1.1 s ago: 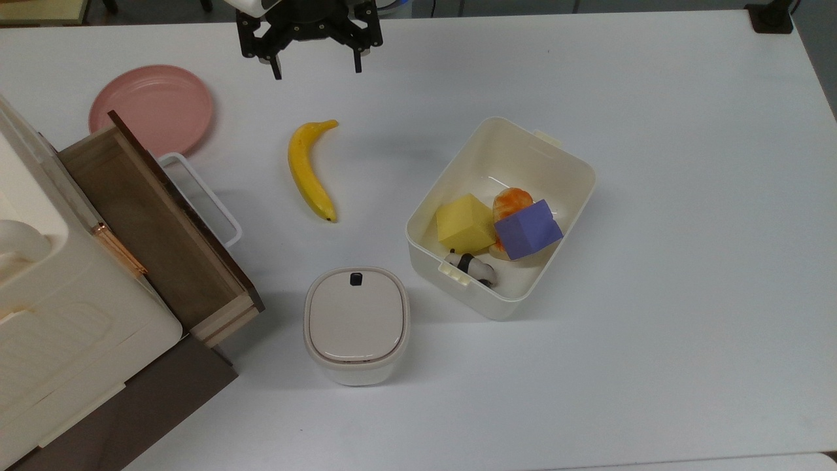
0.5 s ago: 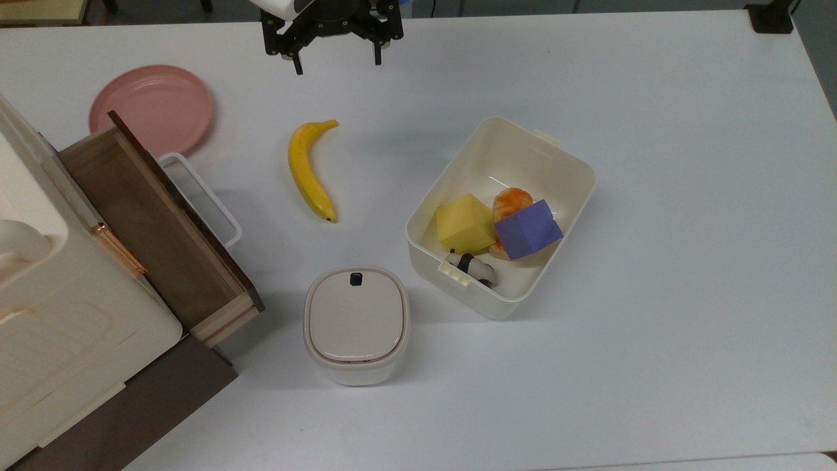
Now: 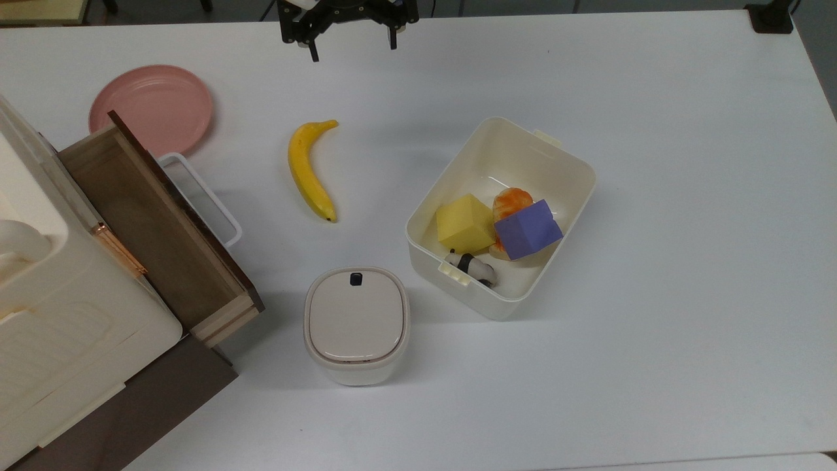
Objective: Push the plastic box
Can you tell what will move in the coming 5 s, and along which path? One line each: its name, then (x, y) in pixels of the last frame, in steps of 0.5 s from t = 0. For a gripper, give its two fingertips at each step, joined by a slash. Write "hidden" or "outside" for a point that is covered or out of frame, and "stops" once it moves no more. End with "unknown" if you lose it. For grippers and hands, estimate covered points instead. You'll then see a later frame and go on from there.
cream plastic box: (501, 216) (501, 216) (501, 216) (501, 216) (501, 216) (501, 216) (503, 218) (520, 228) (540, 237) stops
yellow cube: (466, 224) (466, 224) (466, 224) (466, 224) (466, 224) (466, 224) (468, 225) (483, 236) (500, 244) stops
purple cube: (528, 230) (528, 230) (528, 230) (528, 230) (528, 230) (528, 230) (531, 232) (547, 240) (567, 251) stops
orange toy bread: (510, 220) (510, 220) (510, 220) (510, 220) (510, 220) (510, 220) (512, 221) (527, 230) (546, 240) stops
black and white toy: (472, 268) (472, 268) (472, 268) (472, 268) (472, 268) (472, 268) (475, 270) (491, 281) (507, 289) stops
gripper: (320, 57)/(389, 47) (318, 56)/(388, 46) (288, 71)/(358, 64) (294, 91)/(362, 80) (311, 111)/(362, 72) (378, 162)/(413, 118) (424, 193)/(453, 150) (440, 210)/(470, 169) (464, 216)/(495, 176) (437, 205)/(475, 168) (338, 129)/(399, 107)

